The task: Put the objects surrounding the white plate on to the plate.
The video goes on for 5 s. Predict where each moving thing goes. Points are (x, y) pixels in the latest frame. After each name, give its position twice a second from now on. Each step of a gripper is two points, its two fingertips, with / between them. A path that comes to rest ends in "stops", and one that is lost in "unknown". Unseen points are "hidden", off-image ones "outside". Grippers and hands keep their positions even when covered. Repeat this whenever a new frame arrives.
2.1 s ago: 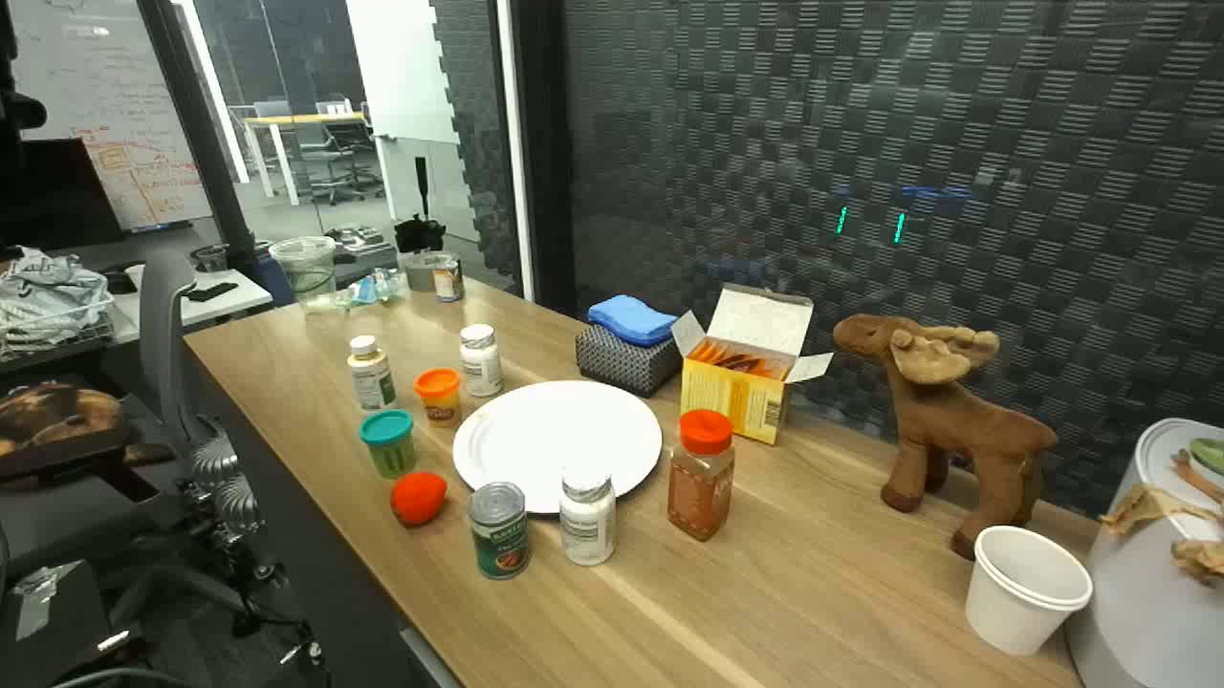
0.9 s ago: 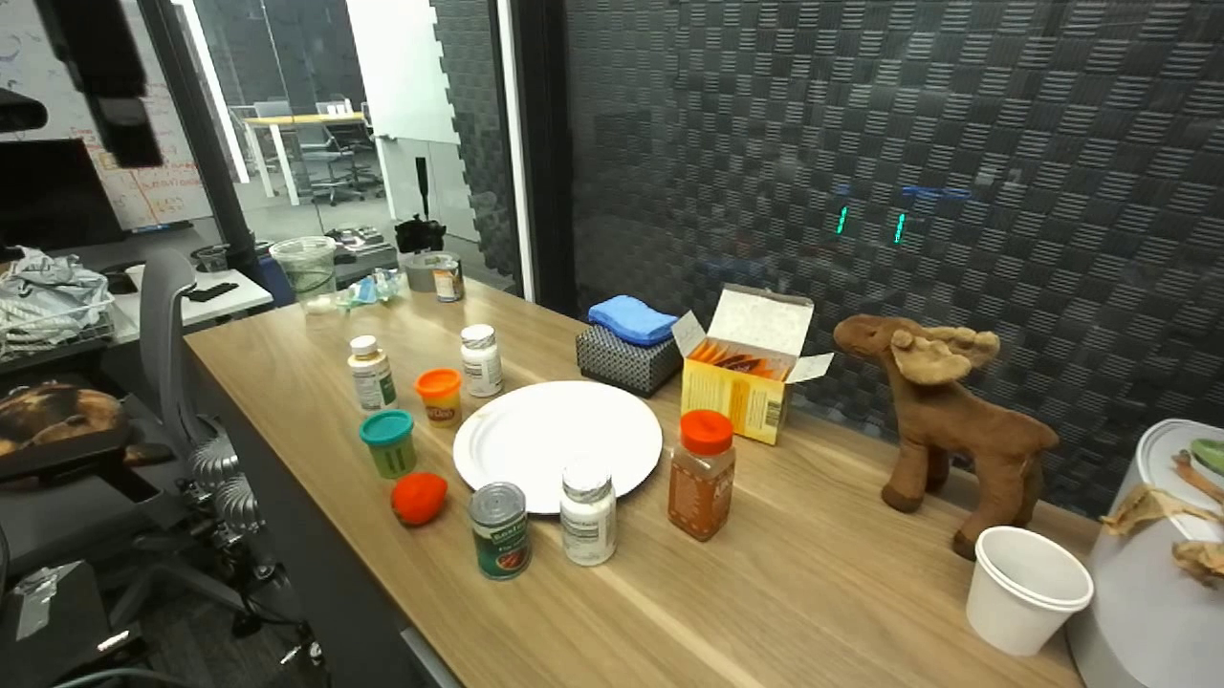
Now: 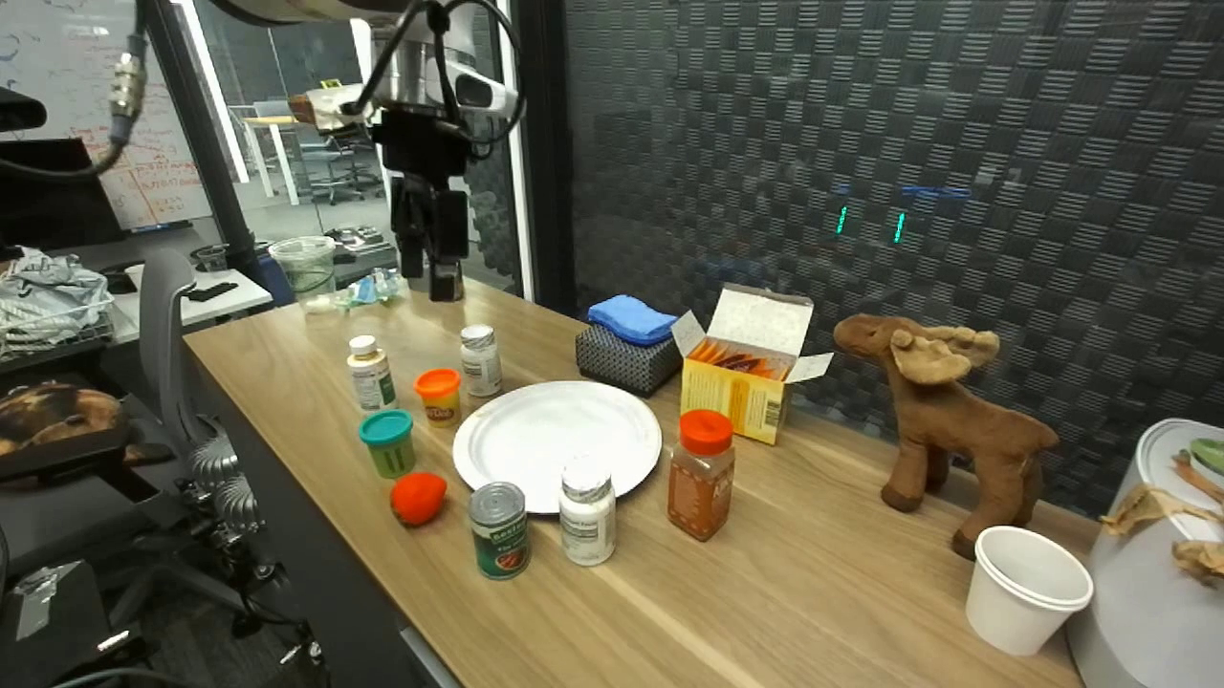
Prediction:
white pill bottle: (480, 361) (480, 361) (480, 361) (480, 361) (483, 356) (506, 310) (553, 314) (589, 347) (593, 379) (595, 390) (598, 393)
gripper: (444, 300)/(415, 279) (465, 321)/(434, 300) (487, 342)/(456, 320) (489, 358)/(460, 335) (480, 358)/(465, 347) (496, 293)/(481, 284) (544, 309)/(532, 296) (583, 346)/(572, 330) (583, 374)/(573, 356) (591, 393)/(580, 375) (574, 352)/(552, 323)

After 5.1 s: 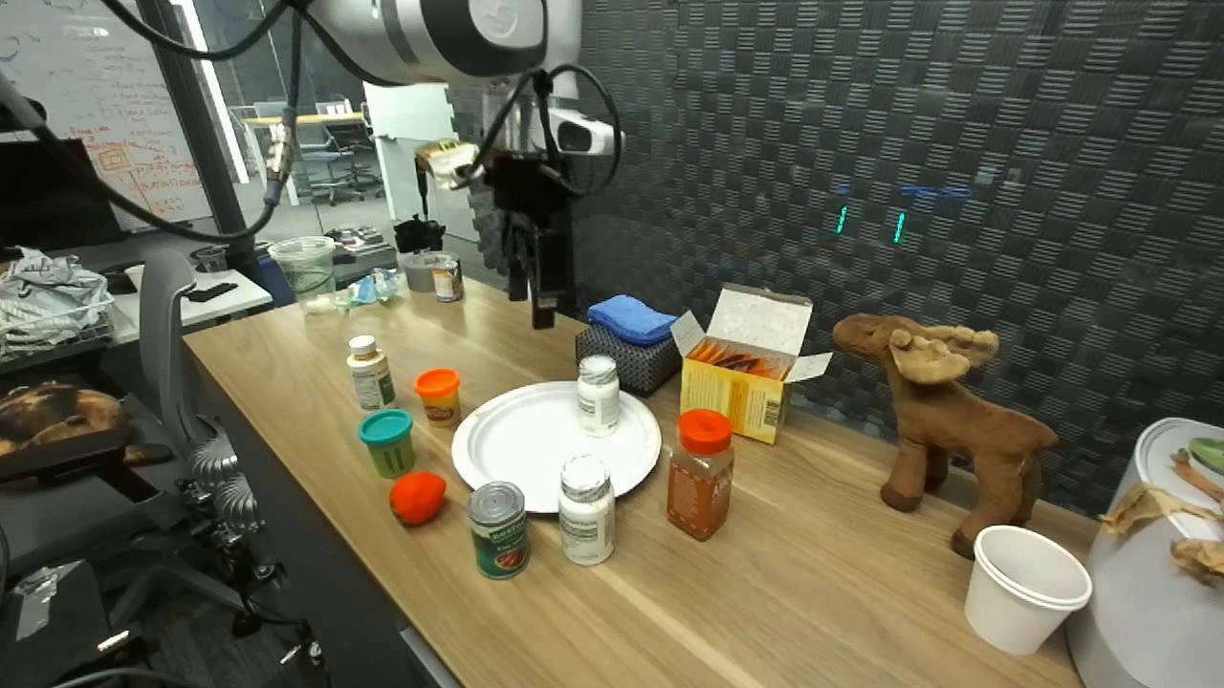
vitamin bottle with green label: (371, 373) (371, 373) (371, 373) (371, 373) (371, 373) (372, 373) (372, 374) (374, 373) (383, 353) (418, 258) (505, 267)
gripper: (544, 328)/(520, 303) (404, 264)/(374, 251) (421, 283)/(391, 269) (418, 316)/(388, 296) (391, 337)/(362, 315) (375, 347)/(343, 326) (381, 356)/(350, 335) (373, 363)/(360, 355) (377, 342)/(366, 335) (410, 238)/(405, 230) (494, 243)/(495, 233)

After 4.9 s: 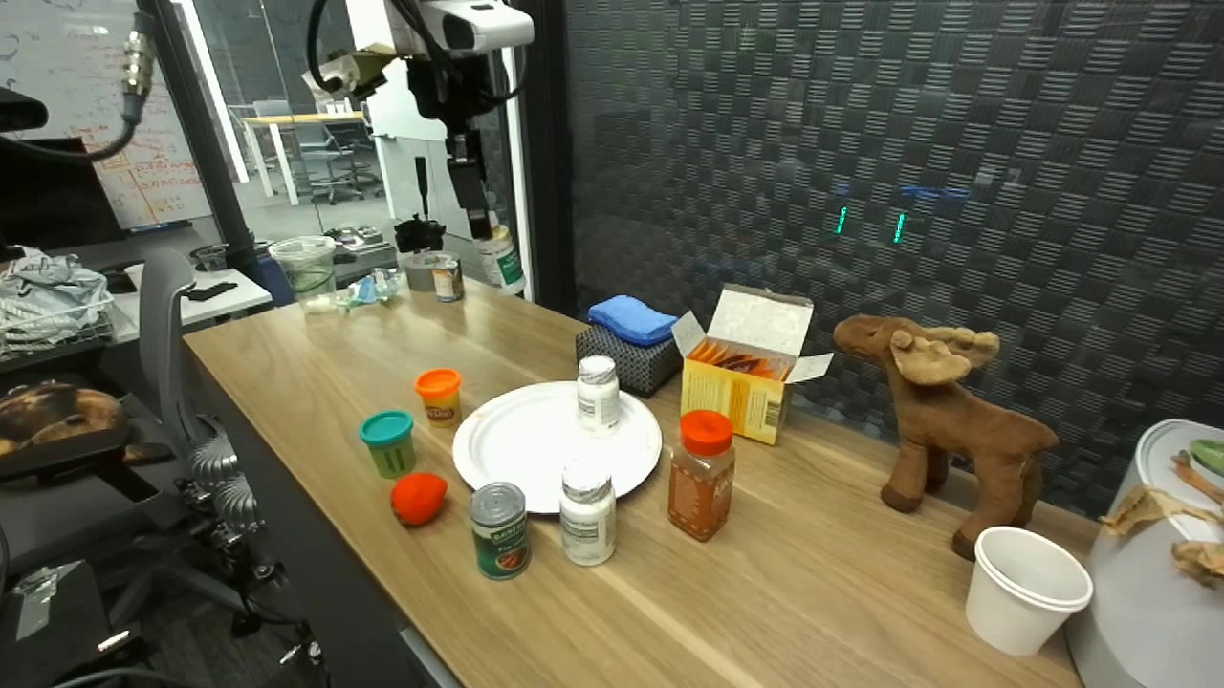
vitamin bottle with green label: (499, 258) (544, 328) (556, 355) (562, 368) (568, 378) stops
Play-Doh tub with orange lid: (438, 394) (438, 394) (438, 394) (438, 394) (438, 394) (438, 394) (438, 394) (438, 394) (439, 393) (442, 388) (457, 349)
gripper: (484, 236)/(484, 227) (535, 306)/(538, 297) (546, 338)/(551, 329) (561, 358)/(566, 349) (562, 359)/(567, 349) (543, 351)/(556, 325) (475, 349)/(486, 319) (453, 399)/(465, 364) (434, 407)/(442, 370) (432, 403)/(436, 381) (447, 361)/(450, 340)

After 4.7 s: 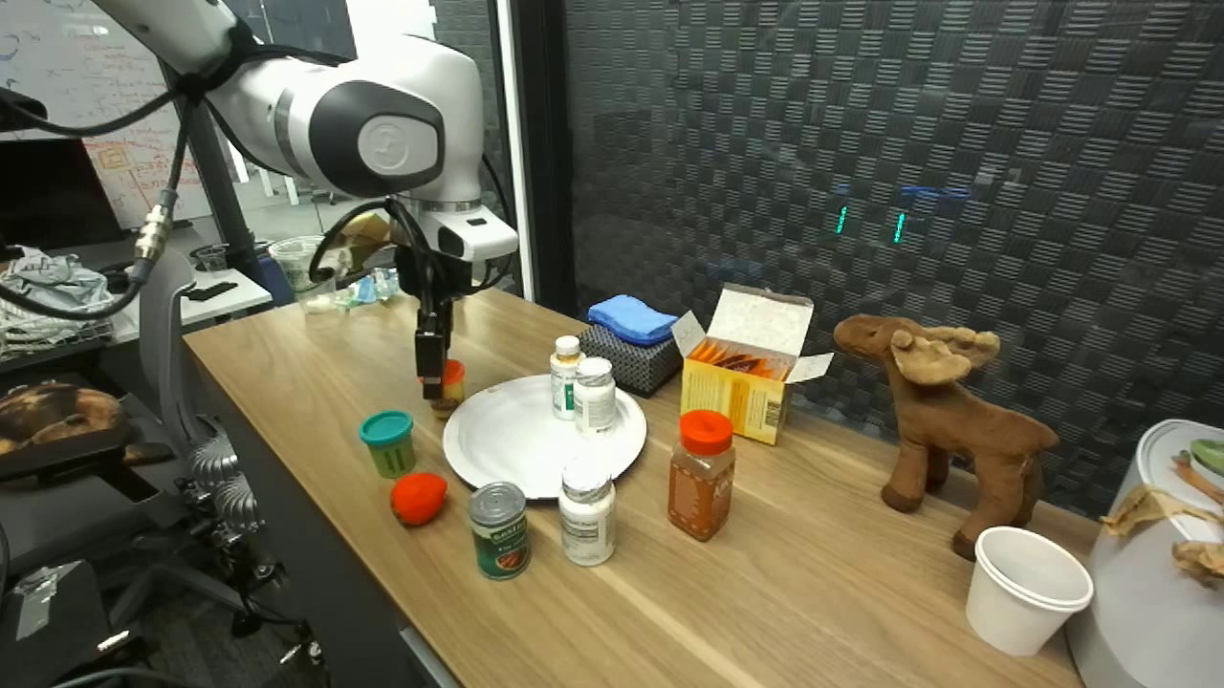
Play-Doh tub with orange lid: (444, 384) (465, 336) (499, 354) (522, 379) (528, 391) stops
gripper: (435, 398)/(438, 376) (457, 343)/(460, 321) (488, 365)/(494, 341) (512, 393)/(517, 369) (521, 401)/(524, 378) (514, 401)/(517, 368) (482, 402)/(479, 362) (408, 464)/(404, 418) (370, 475)/(366, 427) (402, 439)/(397, 392) (392, 437)/(389, 393)

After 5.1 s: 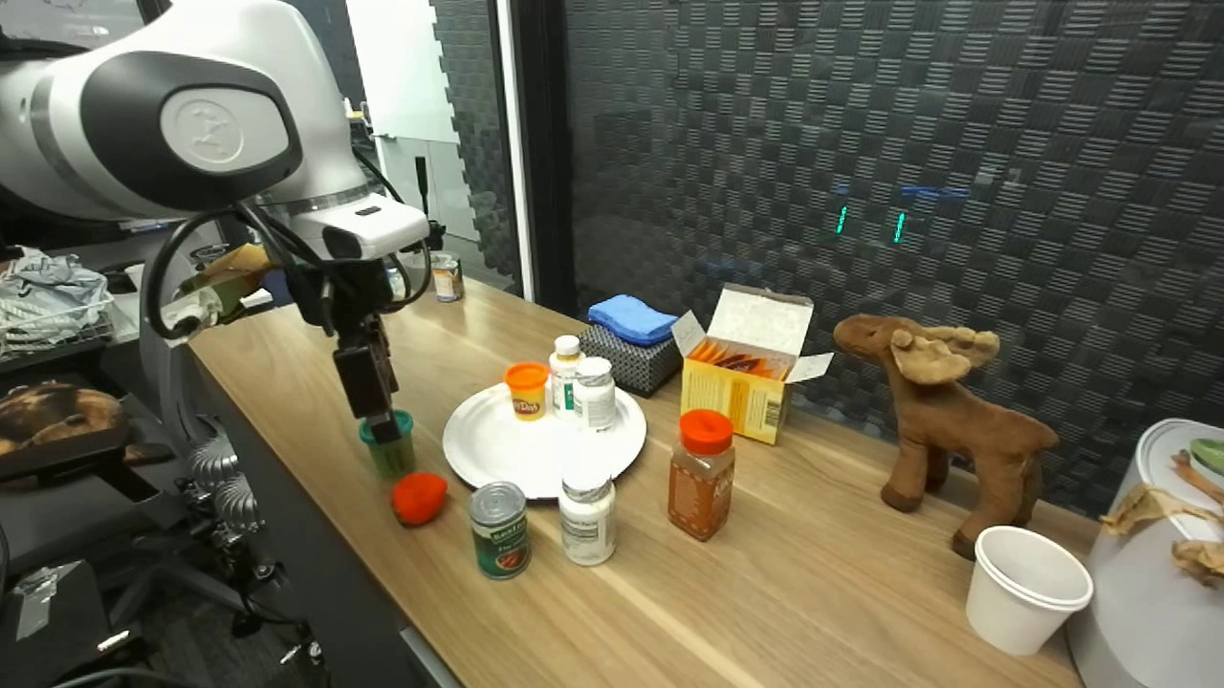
green tub with teal lid: (388, 443) (388, 443) (388, 443) (385, 431) (382, 419) (381, 406) (423, 382) (464, 389) (488, 416) stops
gripper: (391, 437)/(389, 393) (401, 438)/(395, 395) (401, 440)/(394, 397) (384, 467)/(379, 423) (386, 453)/(383, 429) (378, 426)/(375, 404) (404, 392)/(400, 370) (475, 408)/(469, 386) (487, 442)/(479, 420) (484, 438)/(476, 416) (482, 438)/(471, 411)

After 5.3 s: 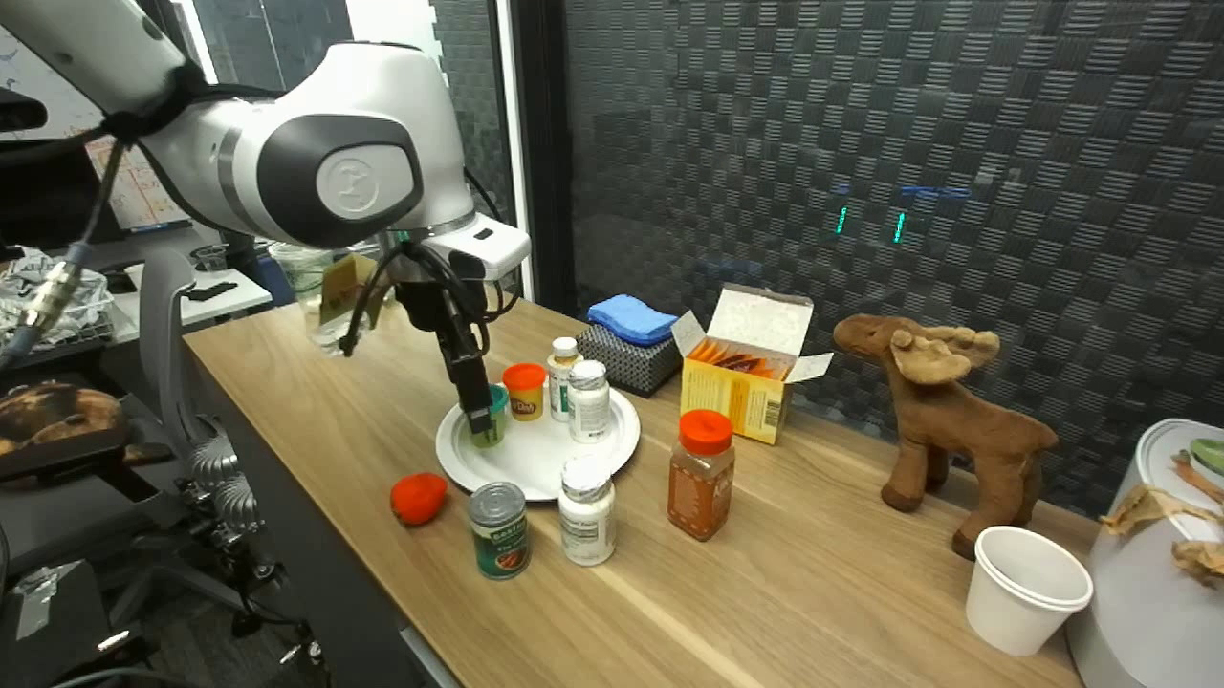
red toy strawberry: (419, 499) (419, 499) (419, 499) (419, 499) (419, 499) (419, 499) (419, 499) (419, 499) (417, 486) (436, 426) (488, 367)
gripper: (482, 428)/(467, 389) (425, 439)/(418, 386) (418, 434)/(420, 372) (412, 489)/(425, 420) (395, 528)/(410, 455) (429, 515)/(430, 444) (416, 533)/(417, 462) (404, 533)/(406, 490) (401, 525)/(402, 487) (423, 449)/(423, 417) (502, 386)/(502, 357)

